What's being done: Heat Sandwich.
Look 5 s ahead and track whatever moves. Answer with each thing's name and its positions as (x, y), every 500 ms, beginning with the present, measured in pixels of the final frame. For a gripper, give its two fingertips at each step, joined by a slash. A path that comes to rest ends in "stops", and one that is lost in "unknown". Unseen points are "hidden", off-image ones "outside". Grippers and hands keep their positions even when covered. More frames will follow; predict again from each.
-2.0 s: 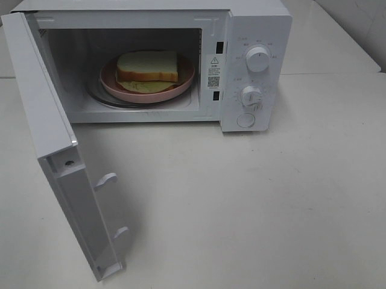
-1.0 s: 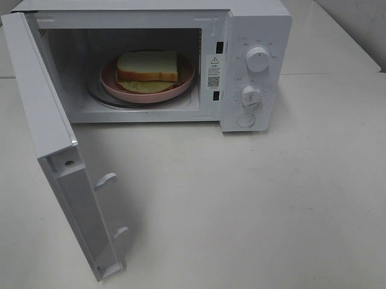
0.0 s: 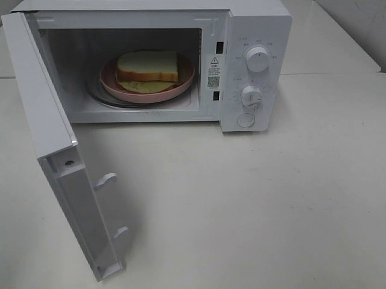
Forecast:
white microwave door: (57, 138) (57, 138) (57, 138) (57, 138) (57, 138) (71, 130) (119, 96) (124, 84) (126, 78) (127, 75) (127, 74)
left gripper: outside outside outside outside outside (38, 93)/(40, 98) (87, 90)/(90, 94) (127, 81)/(130, 85) (161, 70)/(165, 73) (187, 66)/(190, 69) (203, 68)/(207, 71)

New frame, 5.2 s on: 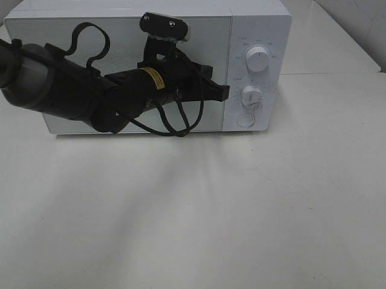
left gripper: (208, 69)/(212, 72) (207, 69)/(210, 72) (184, 79)/(192, 82) (155, 95)/(180, 107) (105, 103)/(151, 125) (48, 99)/(98, 123) outside outside outside outside outside

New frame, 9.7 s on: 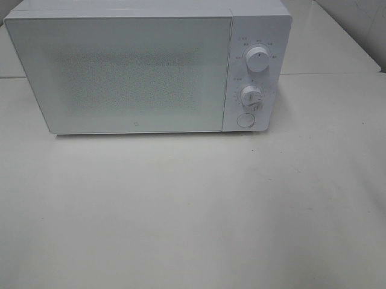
right gripper: outside (358, 84)/(382, 66) (306, 78)/(333, 65) (280, 90)/(310, 85) (261, 107)/(294, 108) (244, 106)/(279, 106) (231, 102)/(267, 101) (231, 96)/(264, 96) (237, 95)/(261, 95) (240, 95)/(259, 95) (240, 94)/(259, 96)

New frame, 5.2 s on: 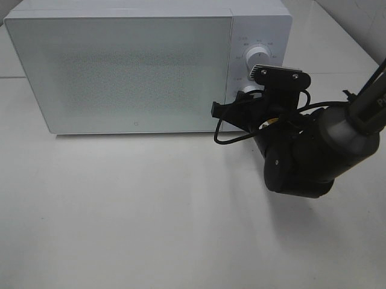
right gripper: (241, 93)/(259, 98) (244, 91)/(256, 100) (248, 89)/(253, 103) (251, 87)/(249, 105) (253, 87)/(248, 104) (254, 87)/(247, 105) (253, 84)/(246, 110) (252, 81)/(242, 123) (247, 87)/(244, 130) (235, 108)/(244, 141) (227, 143)/(243, 131)

